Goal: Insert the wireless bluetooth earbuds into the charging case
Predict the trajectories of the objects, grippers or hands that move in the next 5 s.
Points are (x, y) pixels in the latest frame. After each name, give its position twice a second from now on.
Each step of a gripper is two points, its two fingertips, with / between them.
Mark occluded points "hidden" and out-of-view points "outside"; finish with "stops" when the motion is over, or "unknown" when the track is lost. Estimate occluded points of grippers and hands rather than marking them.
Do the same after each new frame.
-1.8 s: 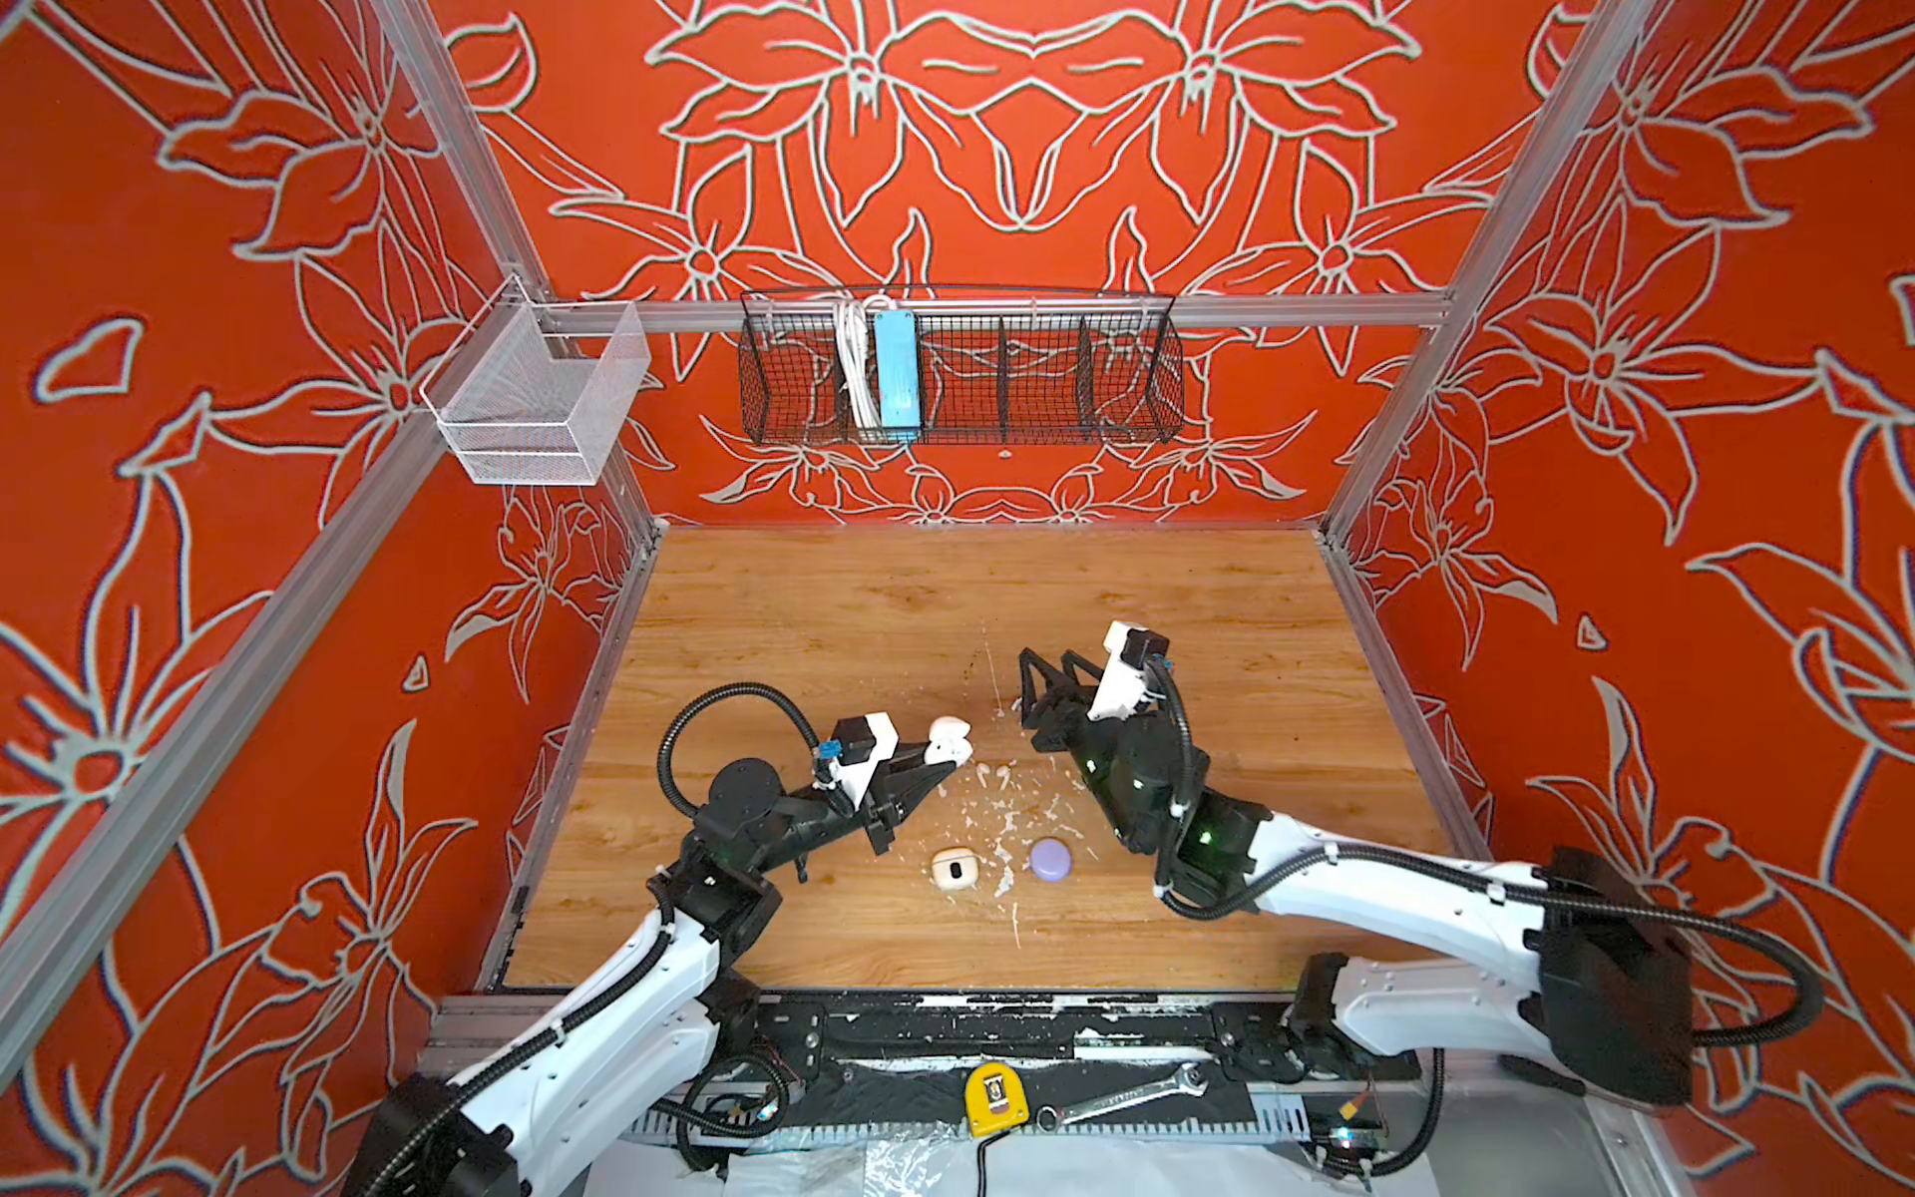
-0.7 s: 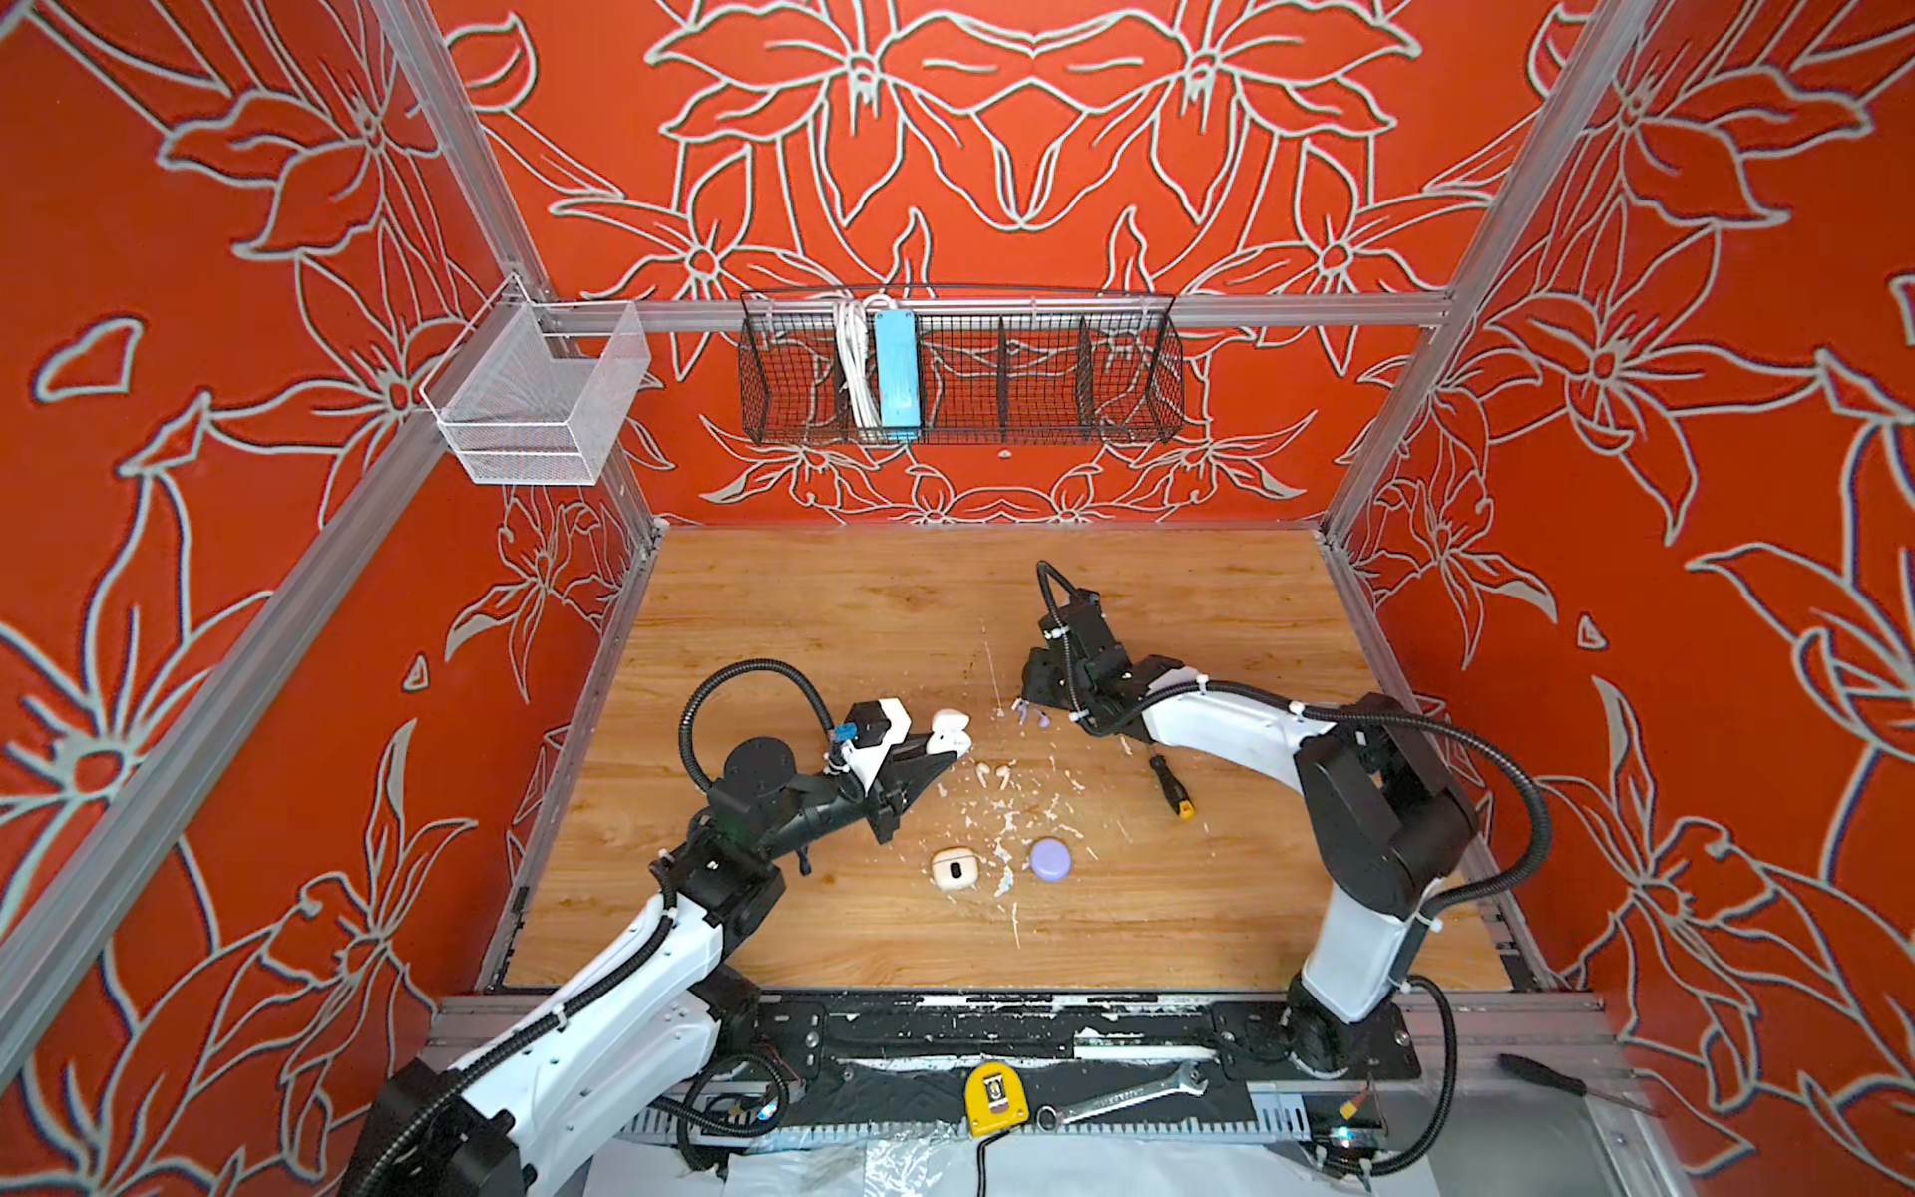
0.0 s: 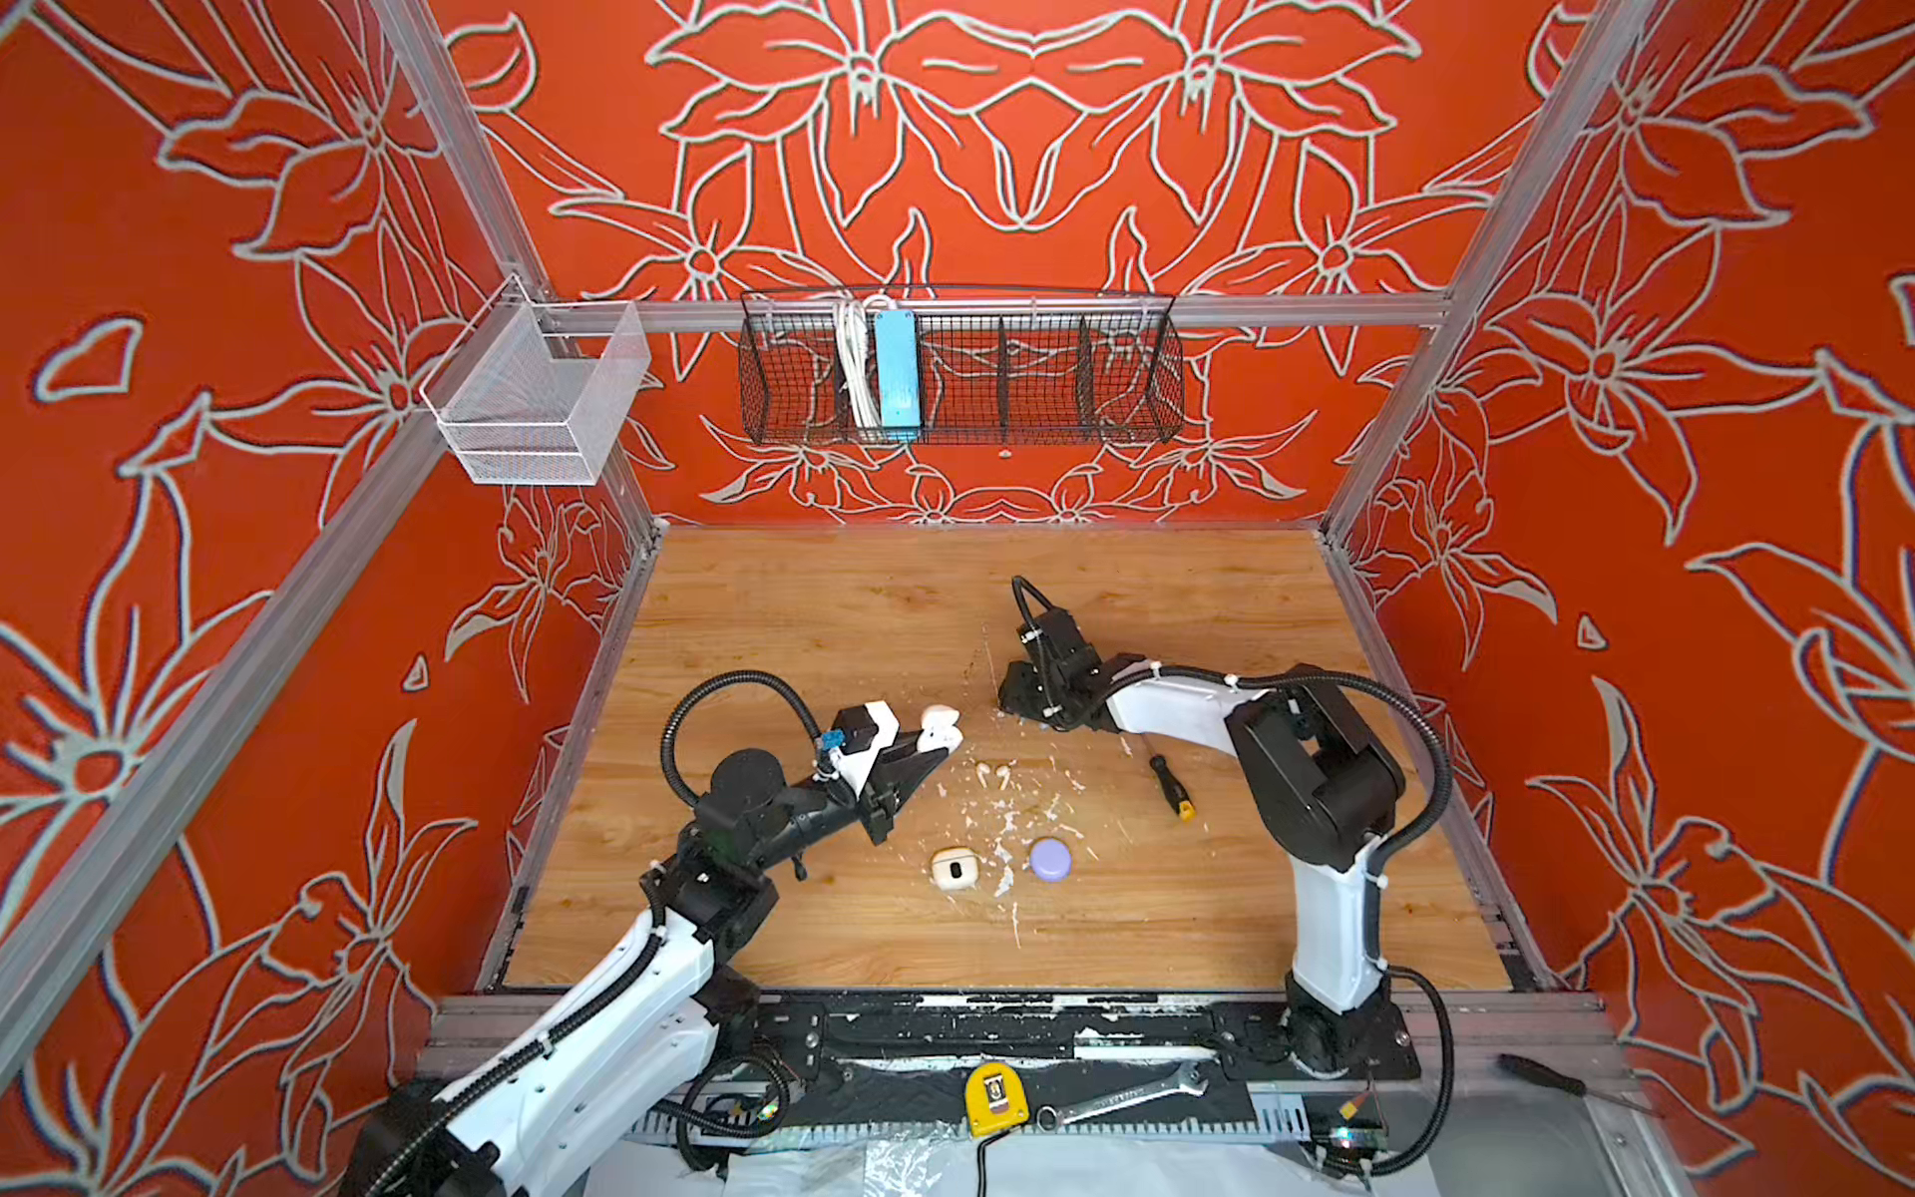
right gripper: (1002, 703)/(1026, 715) (990, 691)/(1014, 706) (996, 685)/(1017, 691) (995, 696)/(1014, 702) (994, 703)/(1011, 709) (994, 703)/(1011, 709) (994, 705)/(1011, 709) (992, 708)/(1010, 711) (992, 710)/(1009, 713) (996, 703)/(1010, 707) (996, 674)/(1007, 676)

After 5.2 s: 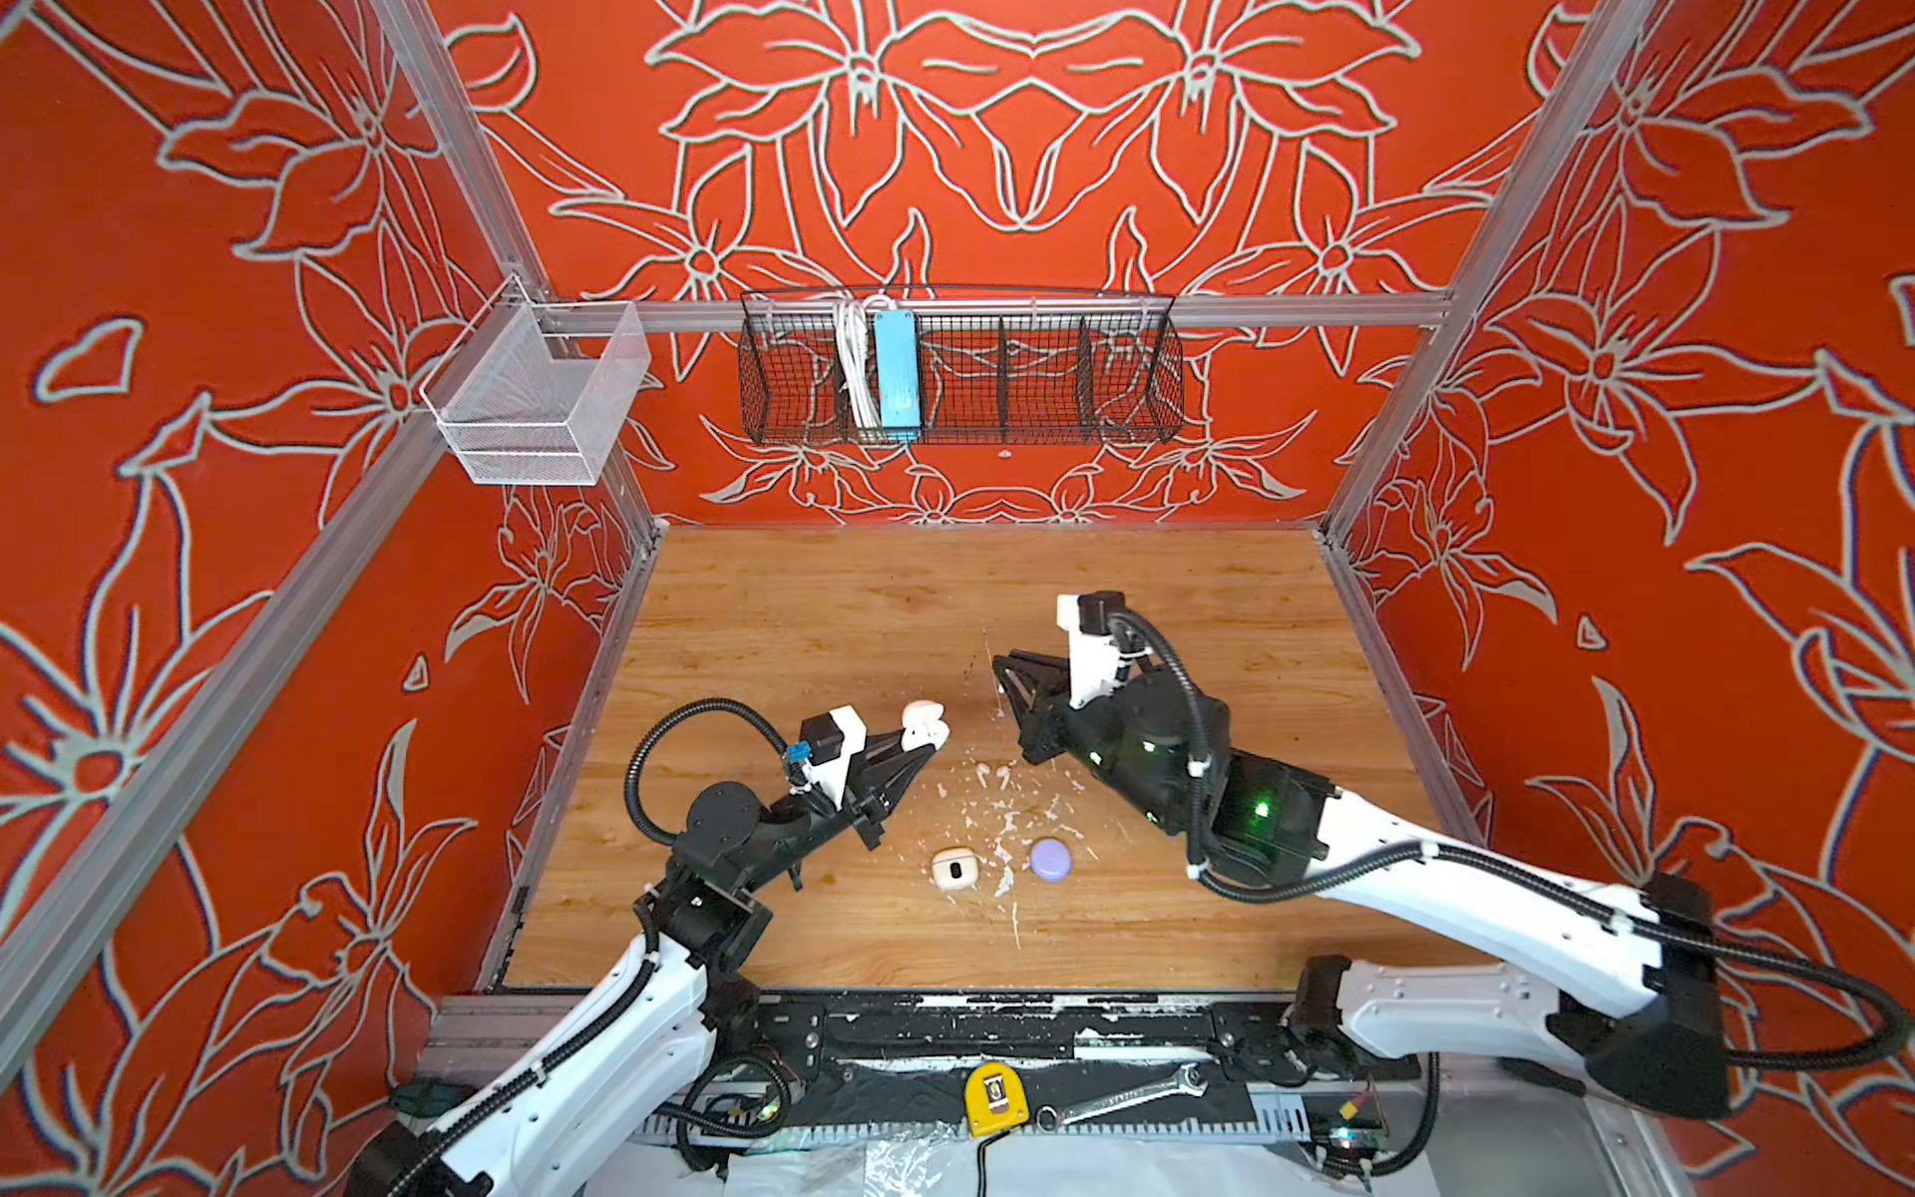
white round charging case: (925, 724) (922, 730) (913, 727) (910, 727) (907, 730) (909, 733) (910, 736) (911, 736) (919, 737) (955, 741) (956, 750)
white earbud: hidden (987, 709) (928, 724) hidden hidden hidden hidden hidden hidden hidden hidden
right gripper: (996, 661)/(1005, 658) (987, 694)/(996, 685) (928, 721)/(937, 712) (930, 703)/(939, 694) (919, 703)/(928, 691) (921, 714)/(930, 705) (916, 726)/(925, 717) (936, 718)/(965, 704) (950, 687)/(999, 669) (939, 679)/(975, 664) (941, 711)/(978, 681)

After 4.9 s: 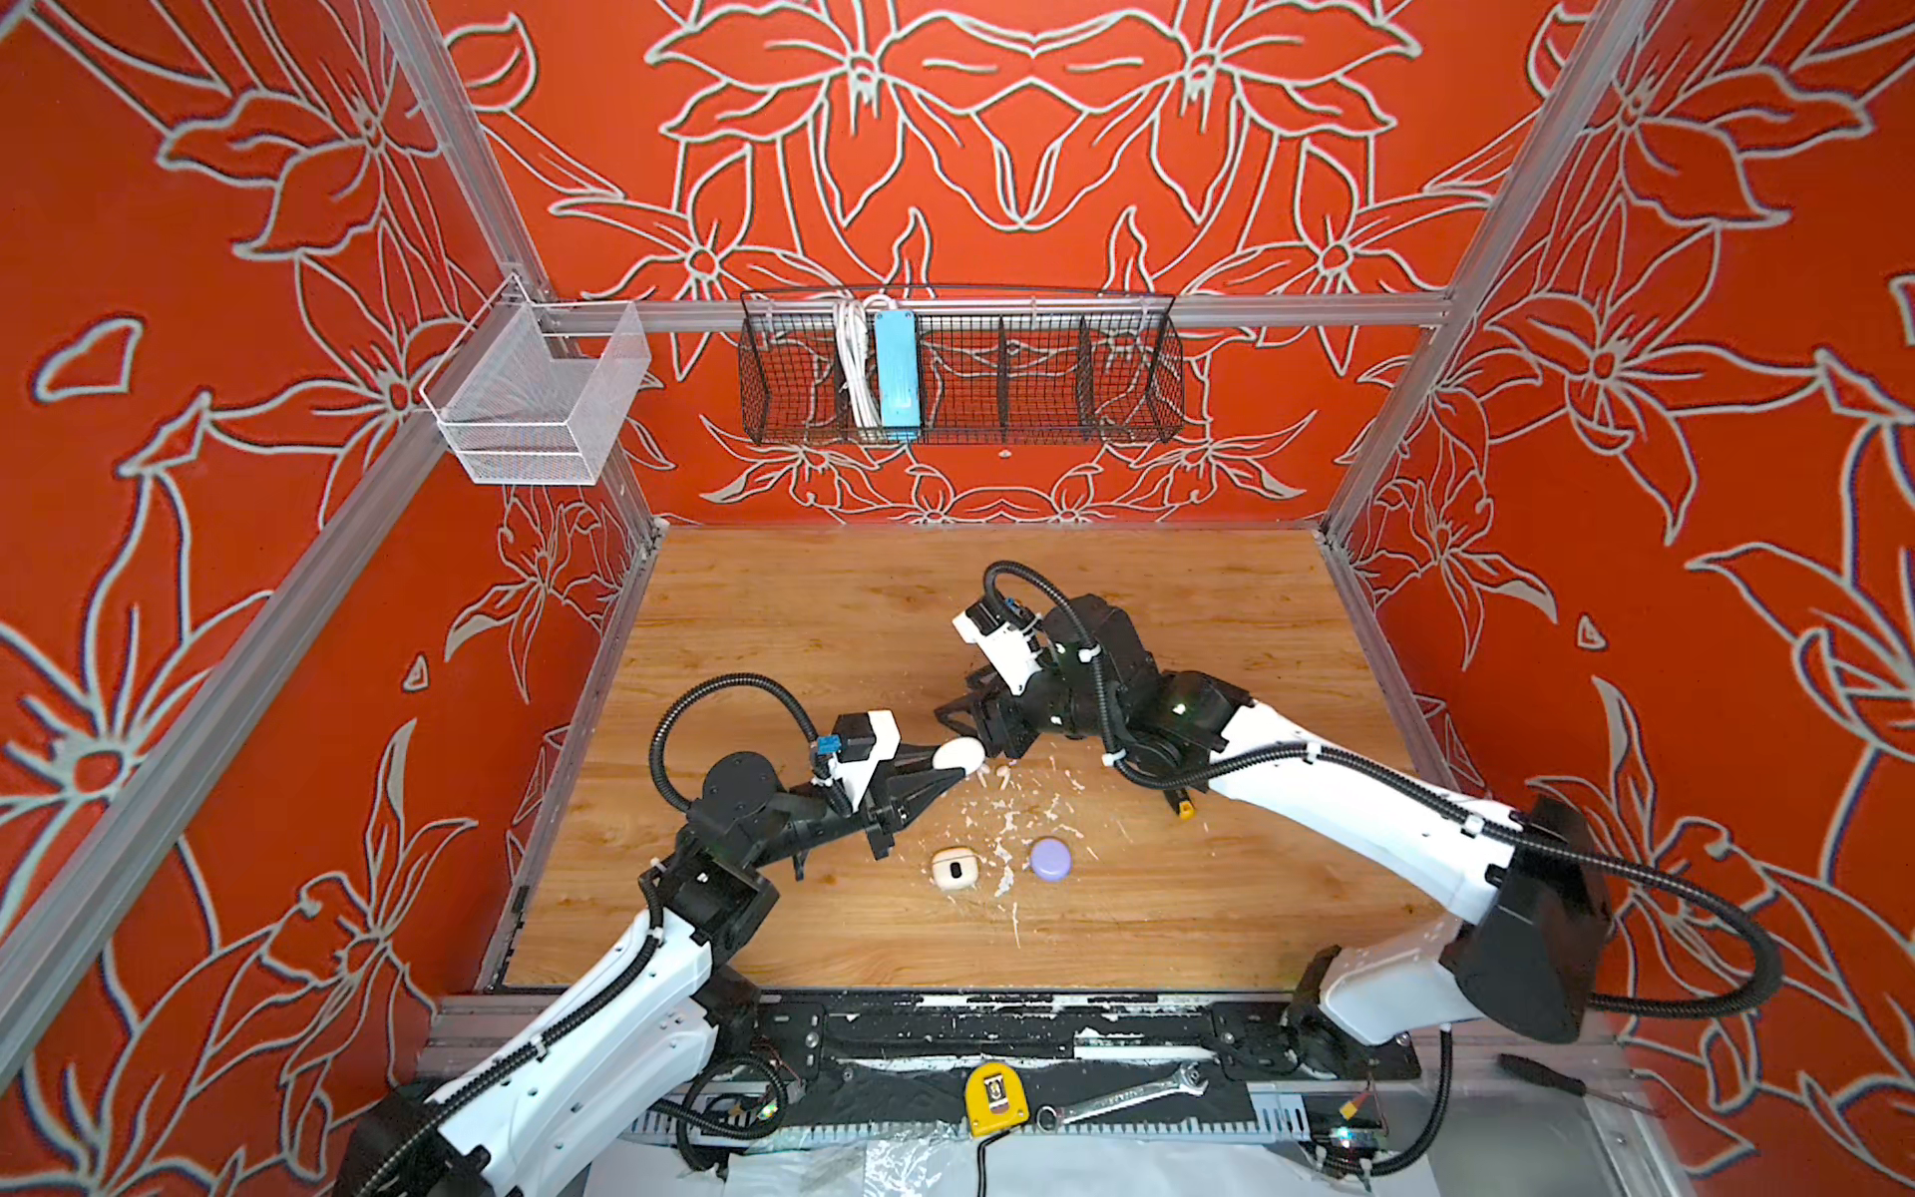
white round charging case: (957, 754) (947, 721) (928, 695) (895, 692) (886, 704) stops
left gripper: (946, 748)/(963, 772) (935, 721)/(955, 739) (918, 695)/(936, 712) (890, 685)/(898, 706) (883, 693)/(888, 713) (875, 702)/(876, 723) (867, 721)/(864, 750) (858, 739)/(851, 778) (862, 743)/(851, 789) (849, 764)/(839, 818) (838, 780)/(832, 837)
right gripper: (937, 712)/(972, 682) (971, 700)/(1010, 670) (1000, 687)/(1043, 658) (1012, 676)/(1057, 649) (1014, 676)/(1059, 646) (1019, 694)/(1058, 662) (1036, 759)/(1053, 722) (1053, 825)/(1049, 782) (1045, 879)/(1031, 832) (1030, 911)/(1013, 861) (1021, 924)/(1003, 873)

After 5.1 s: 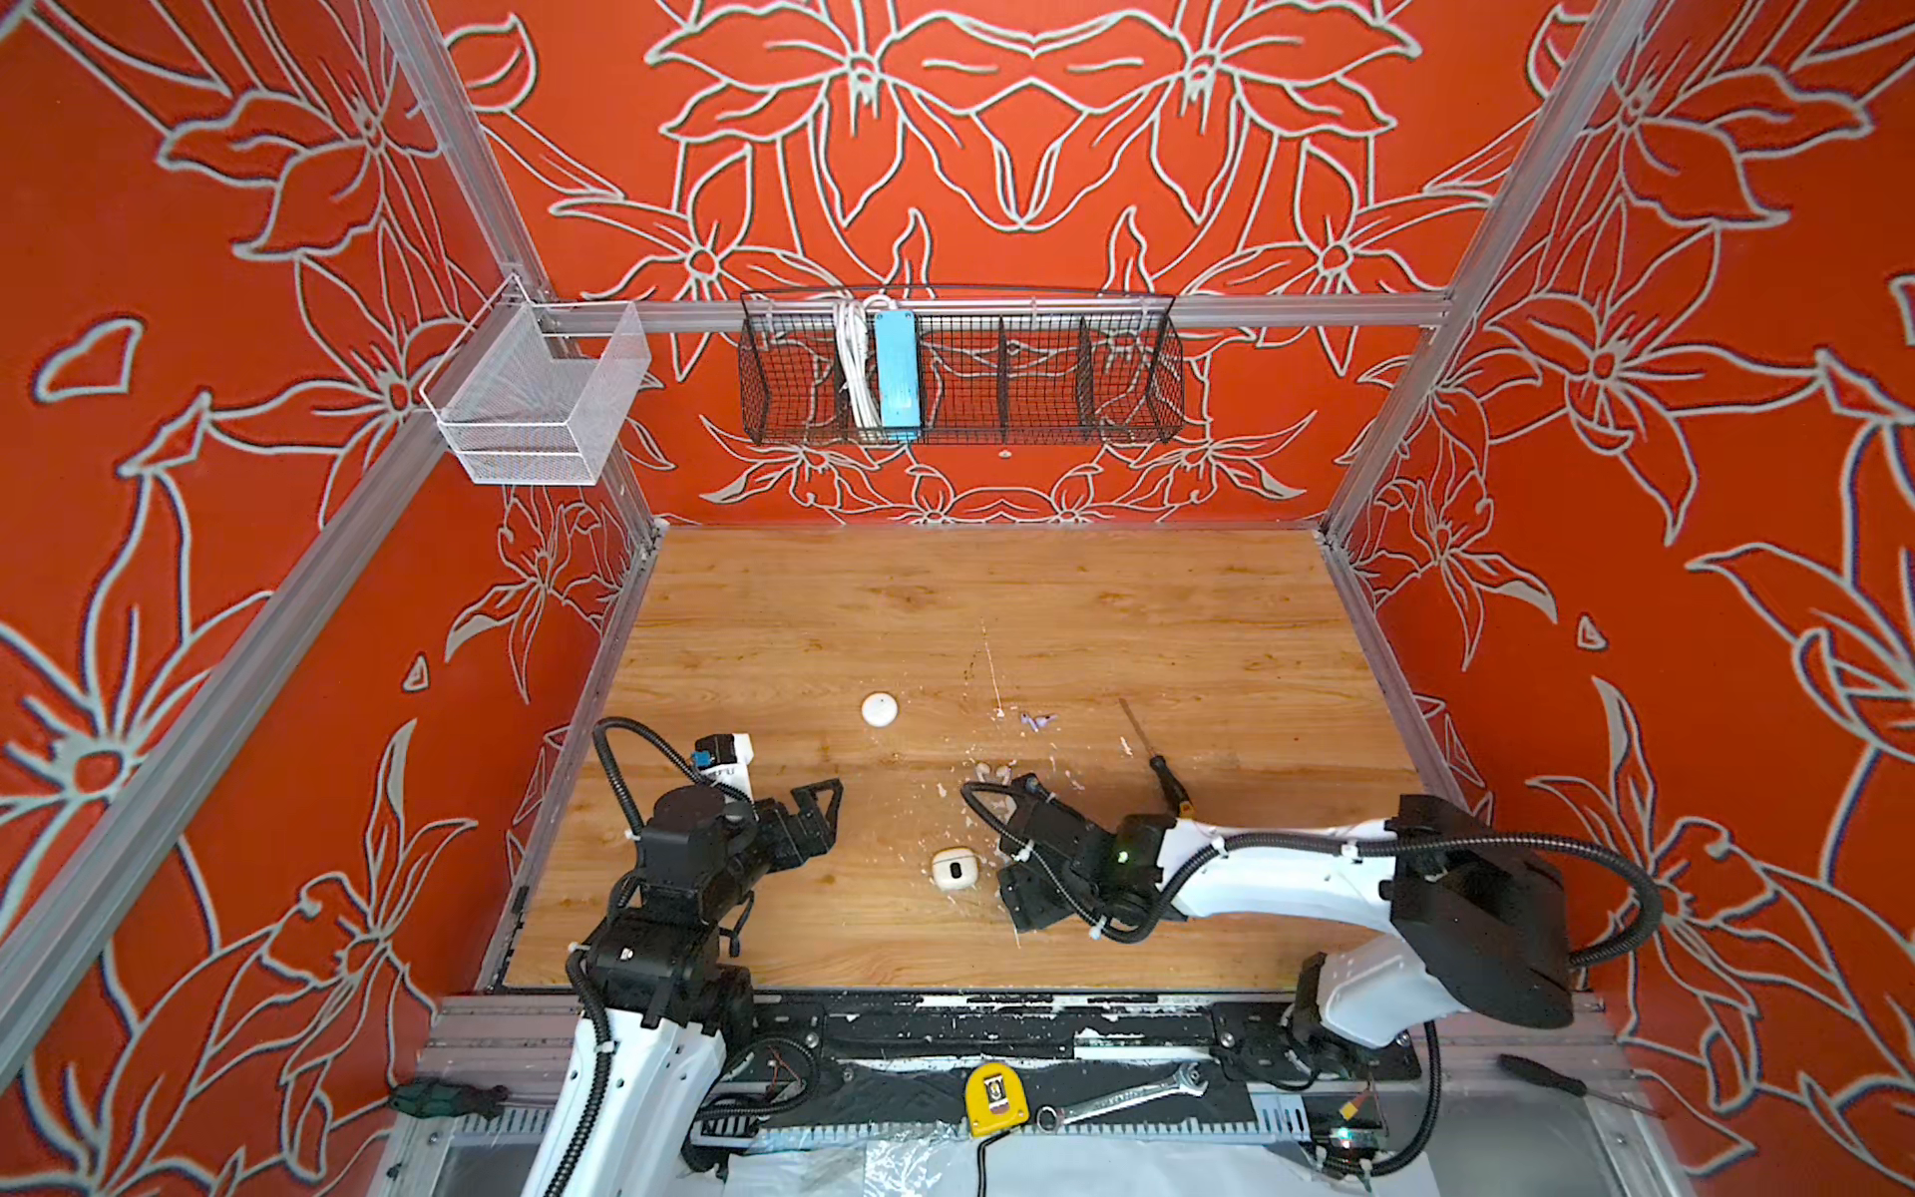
purple round charging case: hidden hidden hidden (1017, 871) (1017, 871) (1017, 871) hidden (990, 808) (978, 796) (960, 796) (959, 793)
left gripper: (838, 781)/(832, 838) (838, 781)/(832, 838) (838, 781)/(832, 838) (836, 783)/(832, 840) (835, 784)/(832, 841) (835, 784)/(832, 841) (837, 784)/(832, 841) (874, 778)/(868, 811) (900, 783)/(914, 808) (923, 796)/(944, 819) (932, 793)/(952, 815)
right gripper: (1020, 925)/(1002, 874) (1020, 925)/(1002, 872) (1018, 944)/(993, 895) (1030, 951)/(999, 903) (1029, 934)/(999, 889) (1029, 931)/(999, 886) (1027, 931)/(995, 886) (998, 863)/(1001, 820) (973, 819)/(995, 777) (954, 823)/(975, 772) (954, 823)/(974, 772)

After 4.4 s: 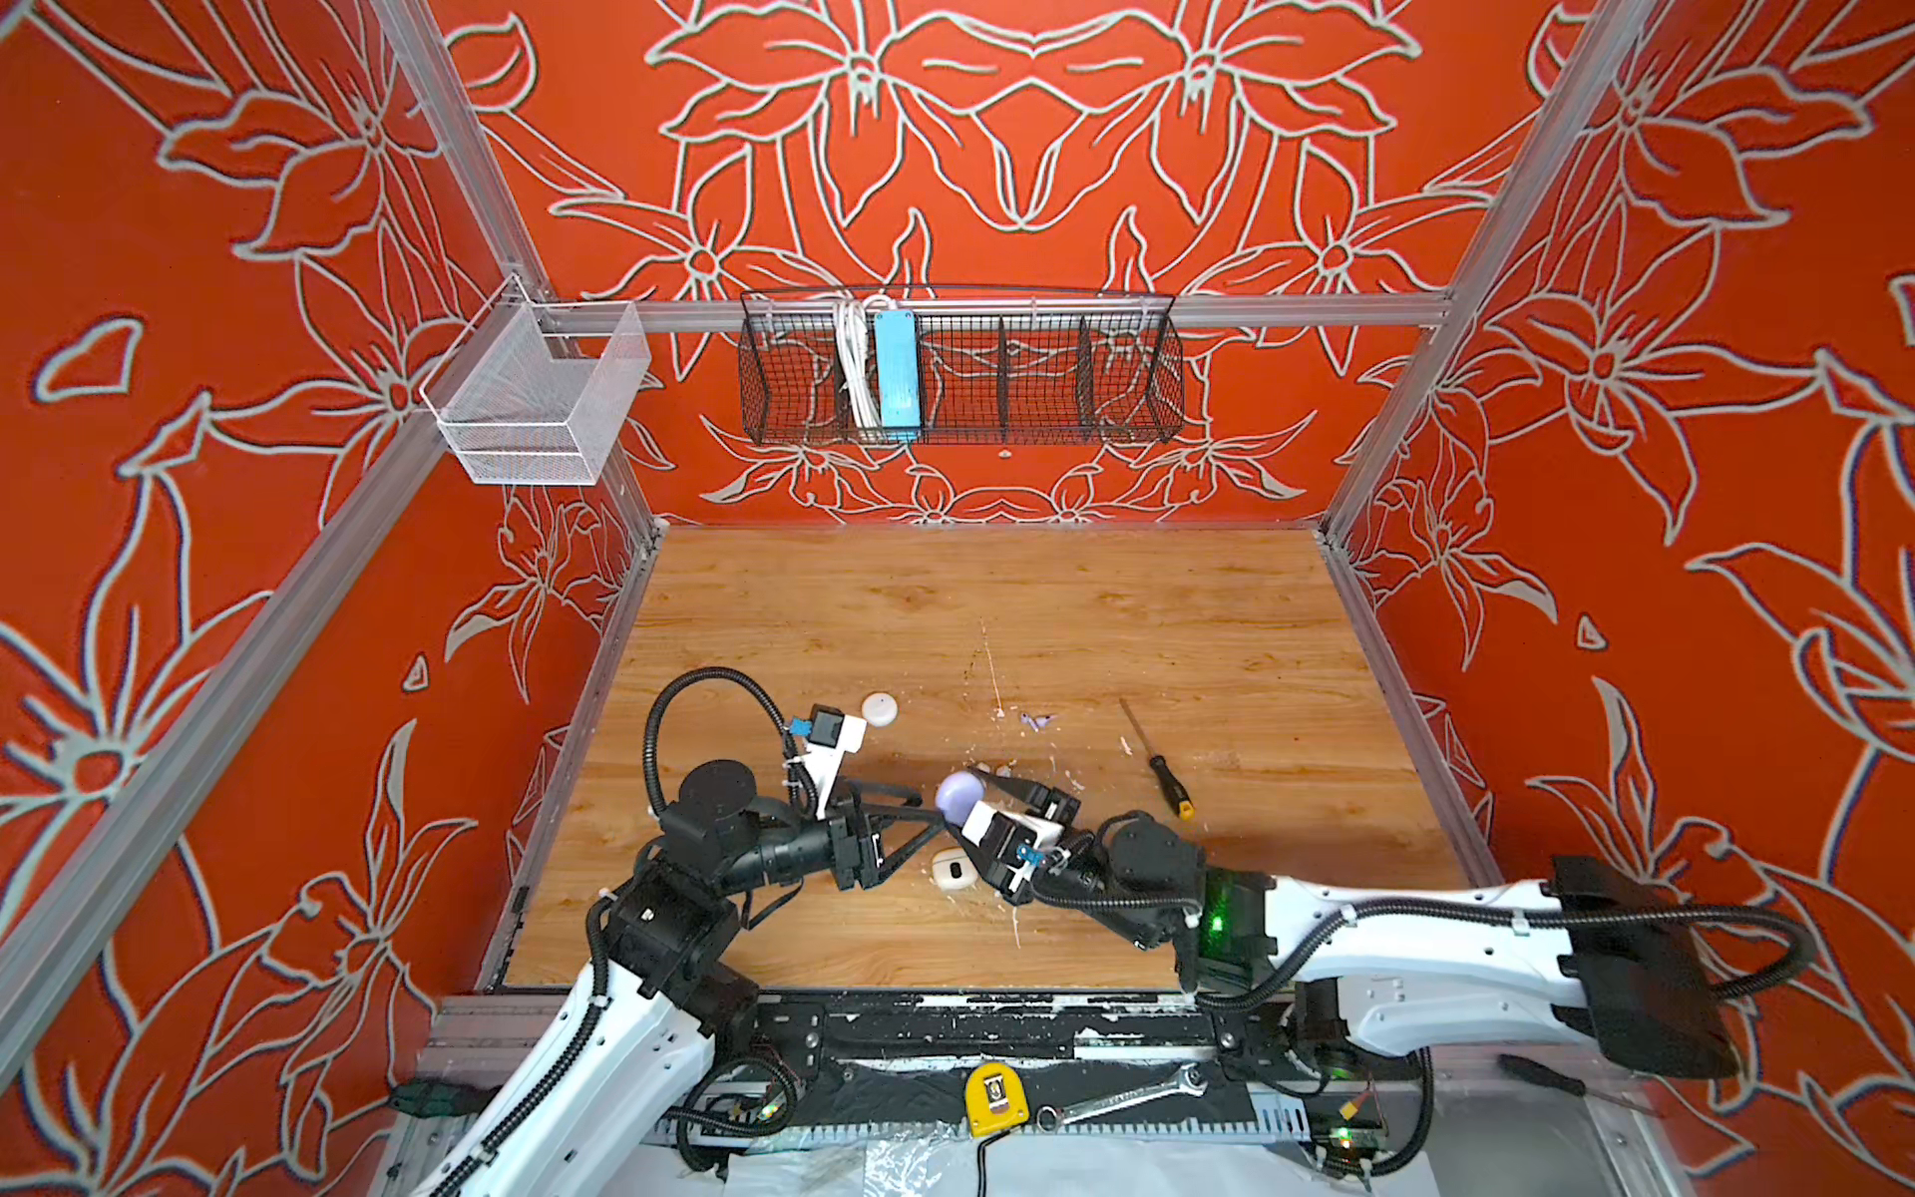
purple round charging case: (961, 796) (959, 794) (958, 791) (957, 789) (956, 788) (955, 787) (954, 779) (939, 832) (935, 846) stops
left gripper: (922, 796)/(943, 820) (930, 794)/(950, 816) (939, 791)/(958, 812) (944, 789)/(961, 809) (946, 788)/(962, 806) (948, 787)/(963, 803) (946, 779)/(963, 794) (930, 830)/(948, 847) (926, 842)/(944, 860) stops
right gripper: (954, 823)/(976, 772) (954, 823)/(974, 772) (954, 823)/(973, 772) (954, 823)/(972, 771) (953, 823)/(971, 769) (952, 823)/(970, 767) (962, 836)/(1008, 758) (982, 874)/(1017, 793) (968, 874)/(990, 803) (948, 868)/(957, 808) (960, 828)/(974, 780)

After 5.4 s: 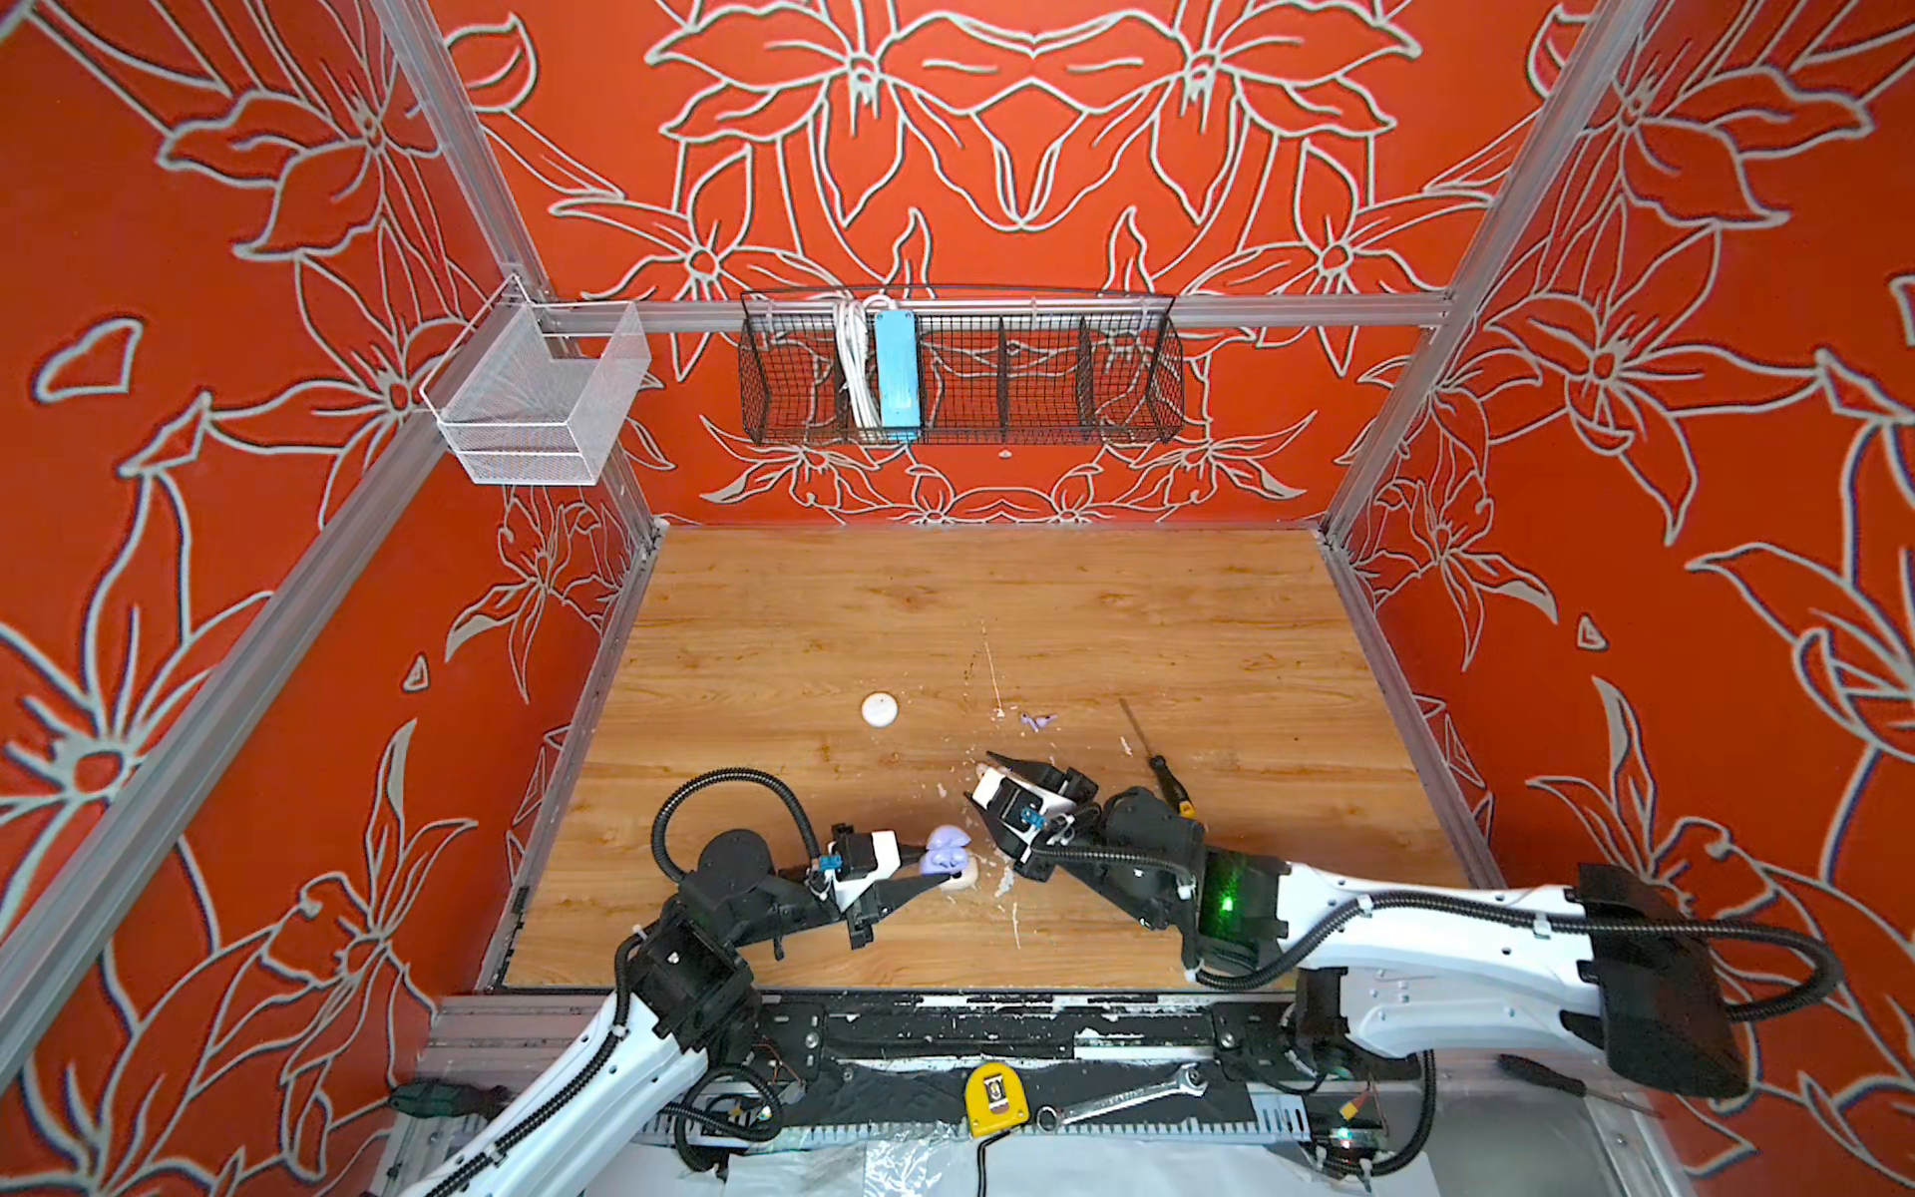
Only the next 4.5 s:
purple round charging case: (946, 853) (909, 772) (901, 769) stops
left gripper: (934, 853)/(954, 874) (900, 775)/(918, 793) (892, 772)/(913, 790) stops
right gripper: (969, 796)/(987, 757) (1032, 695)/(1056, 691) (1029, 742)/(1047, 736) (1029, 733)/(1044, 727) (1023, 736)/(1038, 727) (1038, 751)/(1050, 739) (1045, 751)/(1050, 734) (1043, 744)/(1048, 728) stops

